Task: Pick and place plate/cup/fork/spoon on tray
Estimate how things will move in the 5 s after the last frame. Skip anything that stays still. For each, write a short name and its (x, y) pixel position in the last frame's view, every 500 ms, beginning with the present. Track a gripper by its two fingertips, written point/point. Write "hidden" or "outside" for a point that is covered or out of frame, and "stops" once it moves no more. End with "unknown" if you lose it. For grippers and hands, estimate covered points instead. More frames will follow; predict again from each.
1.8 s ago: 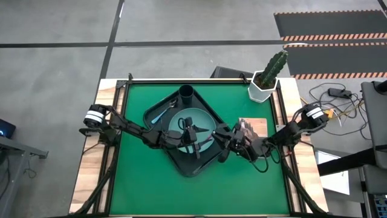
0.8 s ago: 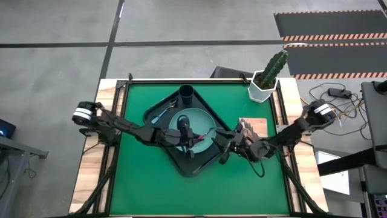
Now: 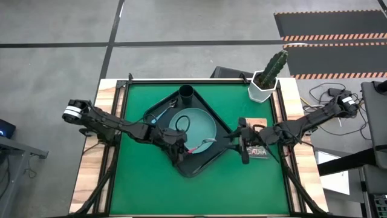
fork with pink handle: (201, 145) (201, 144) (200, 145) (200, 145) (201, 146) (206, 153) (208, 153) (203, 155) stops
robot's left gripper: (192, 154)/(192, 155) (191, 154)/(191, 155) (190, 155)/(190, 155) (191, 154)/(191, 155) (191, 153)/(191, 156) (190, 149)/(190, 154) (189, 139)/(189, 143) (189, 139)/(189, 144) (189, 139)/(189, 144) (187, 141)/(187, 145) (186, 158)/(186, 161)
robot's right gripper: (228, 143)/(227, 135) (217, 141)/(217, 133) (209, 146)/(207, 140) (207, 142)/(207, 140) (208, 139)/(208, 139) (217, 146)/(217, 146) (219, 144)/(219, 144) (213, 149)/(213, 149) (212, 148)/(212, 148) (216, 146)/(217, 144) (220, 142)/(220, 140)

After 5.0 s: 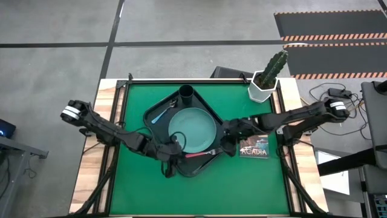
robot's left gripper: (186, 158)/(186, 161) (186, 168)/(186, 168) (189, 157)/(189, 157) (188, 154)/(188, 154) (190, 161)/(190, 161) (190, 164)/(190, 164) (189, 163)/(189, 163) (190, 163)/(190, 163) stops
robot's right gripper: (220, 142)/(220, 140) (223, 150)/(223, 149) (223, 148)/(223, 146) (223, 147)/(223, 146) (223, 147)/(223, 146) (223, 148)/(223, 146) (223, 150)/(224, 149) (223, 149)/(223, 148) (220, 149)/(220, 148) (218, 147)/(218, 146) (218, 147)/(218, 146)

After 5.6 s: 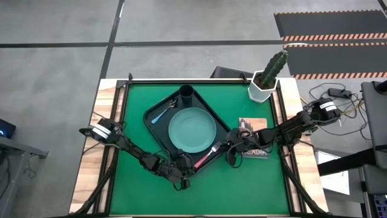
robot's left gripper: (196, 169)/(196, 169) (196, 169)/(196, 169) (196, 168)/(196, 168) (194, 167)/(194, 167) (175, 154)/(175, 154) (159, 137)/(159, 137) (159, 137)/(159, 137) (160, 137)/(160, 137) (162, 139)/(162, 139) (164, 141)/(164, 141) (165, 145)/(165, 145)
robot's right gripper: (217, 148)/(218, 147) (218, 148)/(218, 147) (217, 147)/(218, 146) (219, 147)/(219, 146) (228, 137)/(228, 136) (236, 138)/(236, 137) (245, 132)/(245, 130) (250, 130)/(250, 129) (251, 140)/(250, 138) (248, 131)/(247, 130) (247, 131)/(247, 130)

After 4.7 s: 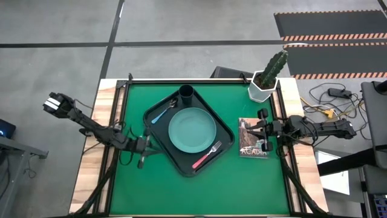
robot's left gripper: (163, 152)/(163, 152) (165, 145)/(165, 145) (164, 139)/(164, 139) (164, 140)/(164, 140) (162, 142)/(162, 142) (156, 135)/(156, 135) (145, 123)/(145, 124) (151, 126)/(151, 126) (152, 129)/(152, 129) (153, 130)/(153, 130) (154, 131)/(154, 131)

